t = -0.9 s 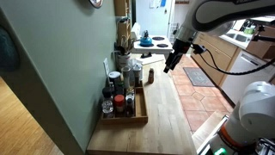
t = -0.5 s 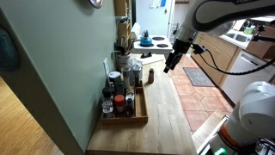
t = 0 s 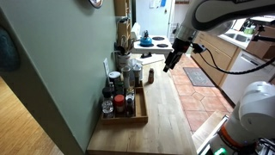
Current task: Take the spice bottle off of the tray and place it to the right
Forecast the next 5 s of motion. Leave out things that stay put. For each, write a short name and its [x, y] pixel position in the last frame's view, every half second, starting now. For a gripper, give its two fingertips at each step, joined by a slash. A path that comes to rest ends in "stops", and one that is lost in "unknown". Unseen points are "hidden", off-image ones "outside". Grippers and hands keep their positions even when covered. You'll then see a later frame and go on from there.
gripper: [171, 69]/[165, 72] [159, 62]/[152, 65] [149, 64]/[138, 67] [145, 65]/[135, 68] [143, 67]/[134, 70] [142, 66]/[133, 71] [142, 67]/[133, 71] [142, 68]/[133, 73] [141, 69]/[133, 74] [140, 72]/[135, 75] [142, 68]/[136, 71]

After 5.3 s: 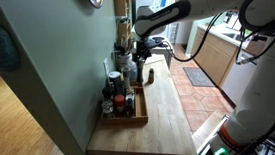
silver-topped dark spice grinder: [140, 70] [146, 61] [151, 52] [153, 50] [153, 53] [153, 56] [152, 59] [152, 63] stops
gripper: [144, 64]/[138, 66] [153, 55]/[146, 57] [159, 46]/[151, 46] [157, 44]/[149, 43] [157, 49]/[149, 48] [158, 52]/[151, 51] [156, 57]/[150, 55] [156, 60]/[150, 59] [156, 61]/[149, 60] [156, 59]/[147, 57] [156, 55]/[147, 55]

